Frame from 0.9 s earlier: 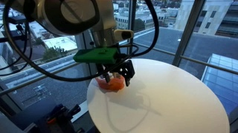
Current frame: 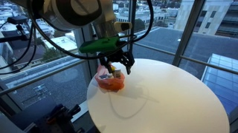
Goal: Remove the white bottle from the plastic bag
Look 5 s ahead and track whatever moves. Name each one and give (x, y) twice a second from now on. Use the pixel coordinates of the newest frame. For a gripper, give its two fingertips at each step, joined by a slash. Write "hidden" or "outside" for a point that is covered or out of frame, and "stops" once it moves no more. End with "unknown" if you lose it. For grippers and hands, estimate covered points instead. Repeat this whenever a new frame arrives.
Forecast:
gripper: (129, 74)/(112, 73) (132, 63)/(117, 63) (129, 61)/(117, 60) (129, 62)/(116, 61) (125, 64)/(113, 62) (124, 70)/(112, 68) (124, 70)/(113, 68) (126, 70)/(114, 70) (126, 69)/(115, 69) (126, 70)/(114, 70) (124, 72)/(116, 72)

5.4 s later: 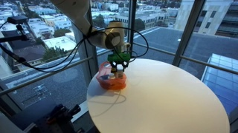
white bottle with label: (120, 75) (125, 70) (130, 68) (138, 77) (140, 90) (138, 99) (138, 103) stops
gripper: (124, 72)/(117, 72) (126, 66)/(120, 66) (134, 62)/(127, 62) (143, 73)/(135, 71) (146, 89)/(137, 85) (144, 97)/(135, 93) (144, 101)/(135, 97) (146, 100)/(133, 94) (140, 89)/(126, 83) (129, 76)/(115, 70) (123, 63)/(110, 56)

